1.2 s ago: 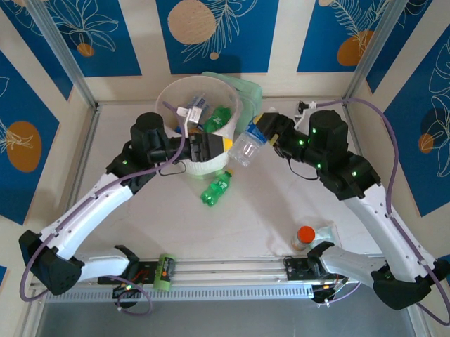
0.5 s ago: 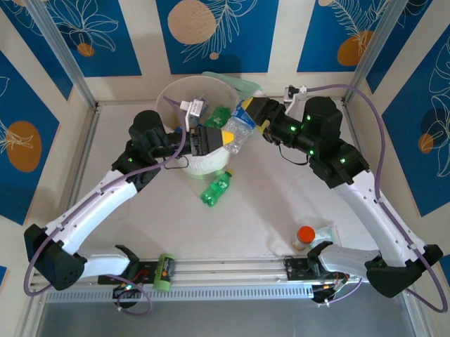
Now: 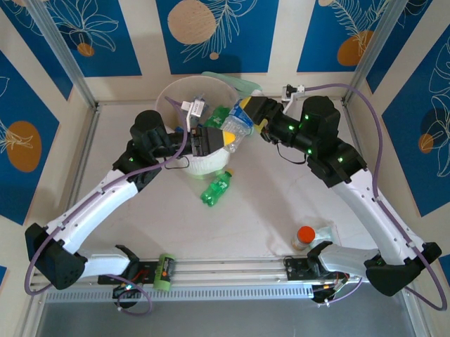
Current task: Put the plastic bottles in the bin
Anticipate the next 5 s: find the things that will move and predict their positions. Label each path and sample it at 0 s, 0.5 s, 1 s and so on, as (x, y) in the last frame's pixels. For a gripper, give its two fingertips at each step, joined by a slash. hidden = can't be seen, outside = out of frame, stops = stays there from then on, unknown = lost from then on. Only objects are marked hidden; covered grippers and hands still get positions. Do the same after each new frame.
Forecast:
clear bottle with blue label: (239, 122) (228, 107) (212, 81) (193, 84) (187, 112) (190, 115) (193, 117) stops
green bottle with yellow cap: (217, 188) (217, 188) (217, 188) (217, 188) (217, 188) (217, 188) (217, 188) (217, 188) (221, 188) (235, 189) (242, 191)
robot's left gripper: (232, 138)/(234, 137) (231, 136)/(233, 136) (205, 101)/(211, 100) (184, 97)/(197, 97) (168, 97)/(191, 98) (158, 118)/(177, 115) (172, 178)/(184, 175) (196, 190)/(207, 185) (202, 194)/(214, 188) (212, 193)/(223, 188) (189, 186)/(202, 182)
robot's right gripper: (243, 104)/(250, 115) (243, 103)/(249, 114) (265, 103)/(274, 121) (262, 123)/(273, 141) (259, 141)/(271, 159) (234, 174)/(250, 186) (241, 181)/(256, 195) (246, 180)/(260, 195) (241, 187)/(256, 201) (231, 181)/(251, 194) (233, 191)/(251, 198)

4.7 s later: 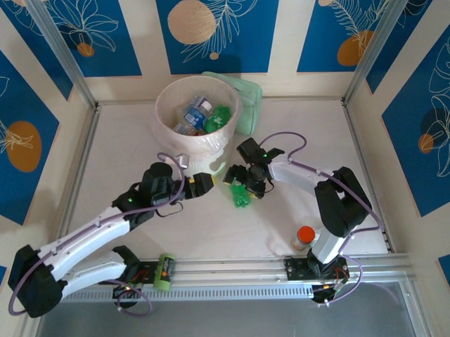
green bottle with yellow cap: (239, 189) (245, 192) (257, 179) (243, 105) (213, 97) (178, 106) (175, 110) stops
robot's left gripper: (201, 183)/(214, 179) (183, 186)/(197, 182) (172, 177)/(187, 172) (148, 147)/(166, 140) (142, 155)/(158, 144) (148, 167)/(163, 156) (146, 163)/(162, 153) (115, 139)/(143, 130) (114, 168)/(140, 164) (119, 166)/(144, 162) (127, 162)/(152, 160)
robot's right gripper: (230, 184)/(251, 193) (237, 193)/(253, 198) (248, 178)/(262, 185) (246, 108)/(259, 117) (191, 87)/(204, 95) (180, 87)/(198, 98) (180, 92)/(200, 100) (257, 126)/(285, 132) (312, 176)/(337, 187) (306, 166)/(329, 174) (284, 158)/(306, 158)

